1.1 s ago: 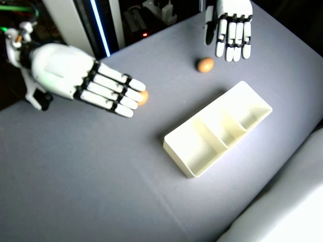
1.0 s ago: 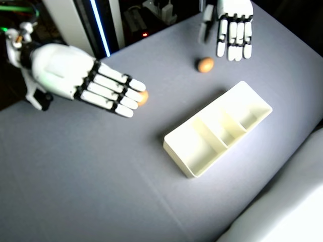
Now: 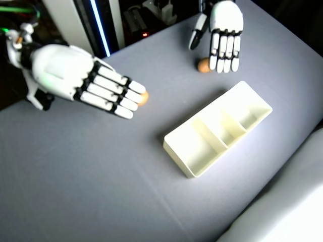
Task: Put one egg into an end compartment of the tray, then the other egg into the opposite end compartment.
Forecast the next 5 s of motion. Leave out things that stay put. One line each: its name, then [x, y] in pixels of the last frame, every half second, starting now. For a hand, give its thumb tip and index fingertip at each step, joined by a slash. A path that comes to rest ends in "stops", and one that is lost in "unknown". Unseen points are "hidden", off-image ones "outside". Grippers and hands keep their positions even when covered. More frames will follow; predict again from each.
brown egg: [205, 65] [205, 64] [210, 59] [224, 54] [243, 84] [244, 104] [246, 112] [248, 117] stops
left robot hand: [114, 72]/[144, 91] [114, 72]/[144, 92] [114, 72]/[144, 93] [114, 72]/[143, 93] [115, 73]/[143, 94] [119, 77]/[147, 94] [127, 86]/[153, 96] [133, 93]/[155, 97] [137, 96]/[152, 101] [165, 113]/[183, 117] [190, 126]/[213, 131]
right robot hand: [191, 49]/[212, 69] [196, 60]/[209, 76] [203, 60]/[213, 70] [215, 54]/[228, 66] [235, 77]/[253, 94] [237, 76]/[254, 94] [236, 54]/[249, 69] [235, 39]/[245, 49] [235, 40]/[242, 40] [232, 40]/[240, 40] [229, 40]/[239, 42]

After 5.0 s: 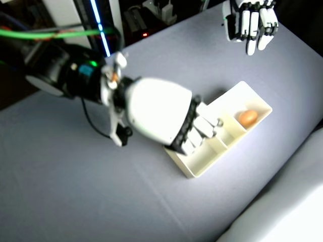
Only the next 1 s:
left robot hand: [191, 127]/[211, 132] [184, 121]/[234, 125] [150, 72]/[199, 81]
right robot hand: [230, 40]/[239, 40] [228, 40]/[242, 53] [237, 30]/[262, 31]

